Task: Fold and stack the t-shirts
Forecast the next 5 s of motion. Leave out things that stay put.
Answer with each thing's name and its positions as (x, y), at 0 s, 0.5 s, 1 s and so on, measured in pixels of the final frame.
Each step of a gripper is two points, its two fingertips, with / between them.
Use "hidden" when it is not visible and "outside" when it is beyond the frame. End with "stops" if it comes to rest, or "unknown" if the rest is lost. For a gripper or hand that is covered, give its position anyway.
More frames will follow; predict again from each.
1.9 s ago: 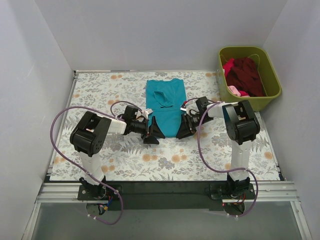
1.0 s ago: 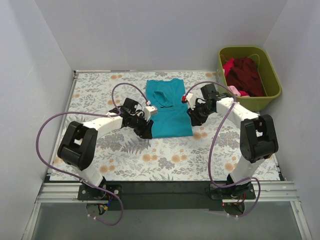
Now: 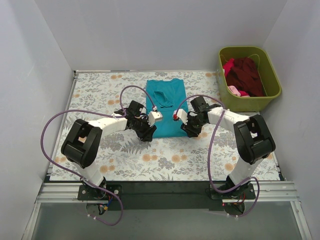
teal t-shirt: (167, 109) (167, 109) (167, 109) (167, 109) (168, 109) (167, 115) (168, 125) (167, 132) (166, 139) (165, 145) (165, 148)
robot's left gripper: (149, 135)/(152, 140) (149, 135)/(152, 140) (149, 133)/(151, 139) (148, 132)/(150, 139) (149, 135)/(149, 136) (149, 129)/(150, 130) (146, 135)/(147, 136) (146, 120)/(146, 121) (145, 126)/(146, 126) (142, 130)/(146, 136) (160, 131)/(163, 139)
robot's right gripper: (189, 137)/(190, 132) (188, 136)/(189, 131) (187, 135)/(188, 133) (188, 133)/(188, 133) (188, 134)/(188, 134) (189, 125)/(189, 125) (194, 137)/(194, 137) (188, 118)/(188, 118) (186, 125)/(186, 125) (185, 134)/(187, 129) (174, 125)/(174, 125)

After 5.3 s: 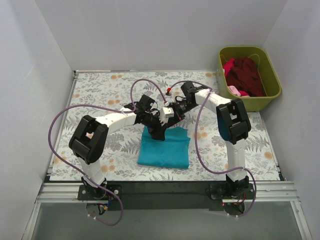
teal t-shirt: (165, 148) (165, 148) (165, 147) (165, 146) (164, 145) (164, 145) (165, 145) (165, 145) (165, 144) (166, 139) (166, 133)
robot's left gripper: (162, 132)/(165, 140) (165, 132)/(167, 140) (167, 136)/(167, 137) (168, 130)/(168, 131) (167, 127)/(168, 128) (165, 122)/(166, 127) (161, 118)/(163, 124) (148, 117)/(152, 122) (146, 123)/(149, 126) (147, 121)/(148, 121) (141, 110)/(149, 112)
robot's right gripper: (167, 127)/(167, 127) (168, 135)/(168, 135) (168, 136)/(168, 136) (168, 138)/(168, 138) (168, 139)/(168, 139) (170, 136)/(170, 135) (171, 121)/(173, 120) (182, 125)/(185, 122) (186, 131)/(188, 130) (188, 125)/(188, 125) (184, 111)/(190, 105)

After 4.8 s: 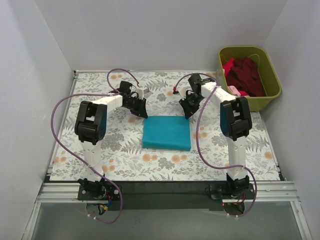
robot's left gripper: (147, 116)/(148, 117) (147, 104)/(156, 105) (153, 122)/(160, 116) (153, 116)/(159, 109) (154, 145)/(161, 136) (151, 145)/(158, 136) (159, 142)/(168, 138) (157, 145)/(166, 141) (157, 131)/(166, 127) (151, 123)/(161, 121) (126, 99)/(142, 99)
robot's right gripper: (187, 118)/(187, 118) (179, 104)/(187, 99) (172, 118)/(178, 121) (172, 114)/(178, 115) (167, 138)/(174, 143) (171, 138)/(176, 141) (170, 135)/(176, 135) (174, 139)/(180, 139) (170, 123)/(176, 121) (174, 119)/(182, 117) (158, 126)/(168, 116)

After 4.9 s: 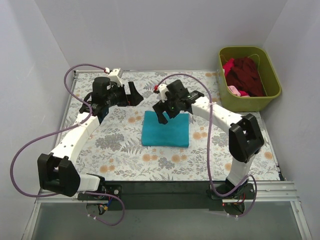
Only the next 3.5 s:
teal t-shirt: (166, 130) (171, 132) (202, 135) (233, 137) (247, 139) stops
robot's left gripper: (129, 98)/(144, 98) (122, 101)/(139, 102) (121, 95)/(138, 97) (121, 96)/(138, 97) (120, 97)/(137, 98) (120, 97)/(137, 98) (121, 100)/(138, 102) (121, 126)/(136, 128)
robot's right gripper: (160, 121)/(171, 112) (168, 137)/(177, 126) (211, 151)/(218, 139) (234, 144)/(240, 133) (248, 146)/(252, 133) (252, 133)/(257, 119) (230, 114)/(240, 101) (211, 135)/(222, 129)

